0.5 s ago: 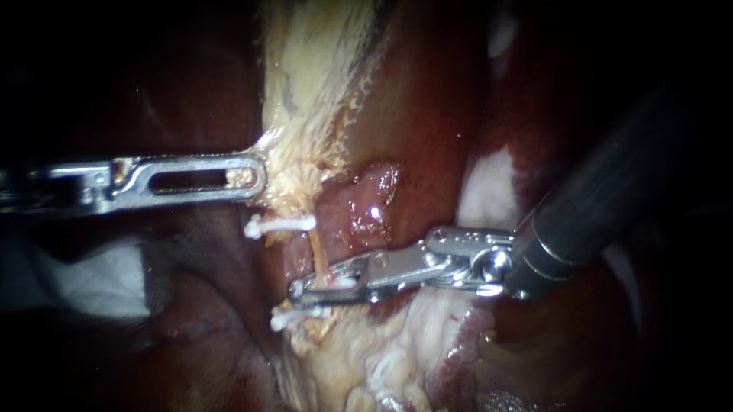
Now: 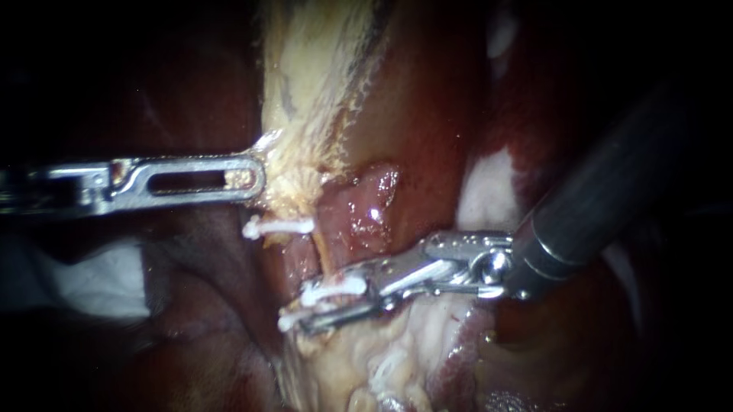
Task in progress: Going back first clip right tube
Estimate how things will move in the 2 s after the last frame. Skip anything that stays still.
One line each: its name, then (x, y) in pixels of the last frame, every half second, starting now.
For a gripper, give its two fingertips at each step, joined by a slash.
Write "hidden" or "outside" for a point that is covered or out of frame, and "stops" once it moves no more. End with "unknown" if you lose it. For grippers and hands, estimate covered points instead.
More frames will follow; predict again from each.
white surgical clip: (333, 290) (329, 279) (327, 279) (330, 278) (345, 276)
white surgical clip: (278, 227) (277, 229) (275, 230) (281, 229) (315, 227)
thin orange tissue tube: (323, 256) (323, 256) (320, 256) (324, 256) (344, 254)
left gripper: (265, 177)/(261, 182) (263, 180)/(260, 184) (261, 181)/(257, 185) (268, 180)/(264, 185) (306, 182)/(301, 187)
right gripper: (305, 285)/(298, 328) (323, 248)/(320, 309) (363, 239)/(366, 305) (442, 206)/(445, 277) (446, 212)/(450, 284)

